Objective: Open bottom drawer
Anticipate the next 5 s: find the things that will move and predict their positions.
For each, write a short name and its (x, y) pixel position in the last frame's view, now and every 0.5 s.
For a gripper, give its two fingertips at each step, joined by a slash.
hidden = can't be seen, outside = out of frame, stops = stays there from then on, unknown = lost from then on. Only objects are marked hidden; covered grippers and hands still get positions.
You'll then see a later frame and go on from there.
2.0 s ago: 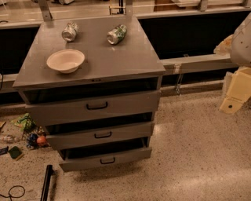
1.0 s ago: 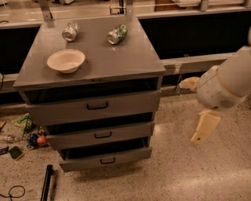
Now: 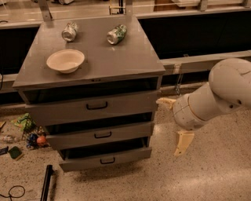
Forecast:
robot gripper with yellow fingers: (157, 101)/(178, 155) (142, 127)/(160, 174) (128, 142)/(143, 182) (119, 148)/(132, 183) (119, 150)/(131, 183) (118, 151)/(129, 183) (119, 149)/(129, 179) (121, 146)/(129, 175) (122, 146)/(129, 172) (122, 147)/(128, 166) (124, 150)/(126, 158)

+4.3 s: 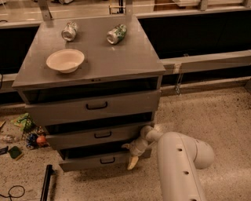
grey drawer with black handle: (105, 155) (105, 156) (105, 157) (105, 158) (105, 159) (106, 160) stops
robot gripper with yellow fingers: (122, 146)/(129, 169) (123, 149)/(127, 161) (124, 152)/(126, 159) (124, 154)/(126, 161) (124, 155)/(125, 162) (123, 161)/(124, 175) (122, 167)/(123, 189) (121, 178)/(122, 198) (121, 196)/(124, 199) (126, 180)/(132, 199) (128, 167)/(134, 196)

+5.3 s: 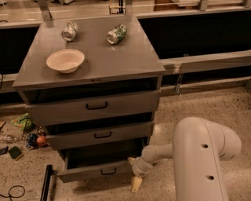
grey drawer with black handle: (106, 161) (106, 161) (106, 161) (106, 161) (106, 161) (106, 161) (106, 161) (107, 165) (107, 166) (107, 170) (108, 172)
robot gripper with yellow fingers: (128, 159)/(134, 192) (130, 159)/(133, 185) (131, 158)/(133, 172) (131, 156)/(132, 160) (129, 152)/(130, 155) (126, 154)/(127, 157) (125, 156)/(126, 159) (126, 162)/(127, 164) (127, 165)/(127, 168) (126, 171)/(127, 174) (127, 177)/(127, 180)

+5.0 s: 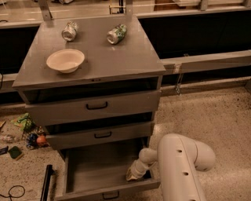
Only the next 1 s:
robot gripper with yellow fingers: (127, 177)/(127, 180) (128, 174)/(129, 177) (133, 168)/(134, 171)

